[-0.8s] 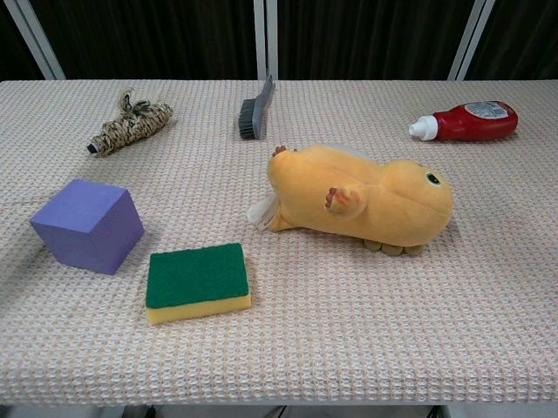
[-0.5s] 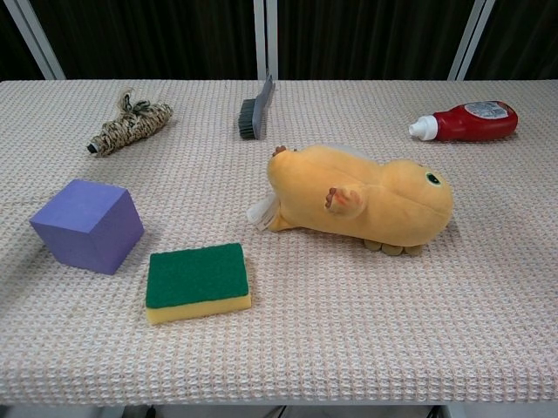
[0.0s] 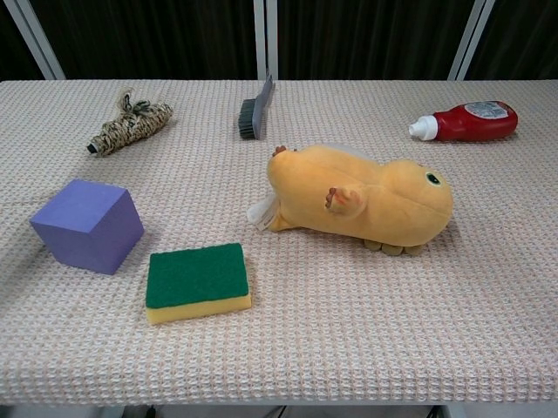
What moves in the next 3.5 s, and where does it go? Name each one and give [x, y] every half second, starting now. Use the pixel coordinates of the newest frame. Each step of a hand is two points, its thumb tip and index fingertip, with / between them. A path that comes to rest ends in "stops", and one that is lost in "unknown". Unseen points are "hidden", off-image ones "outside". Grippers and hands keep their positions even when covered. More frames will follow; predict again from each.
robot hand: outside [438, 146]/[367, 53] [405, 189]/[339, 101] [387, 232]/[325, 149] [369, 206]/[310, 117] [372, 252]/[311, 169] outside outside

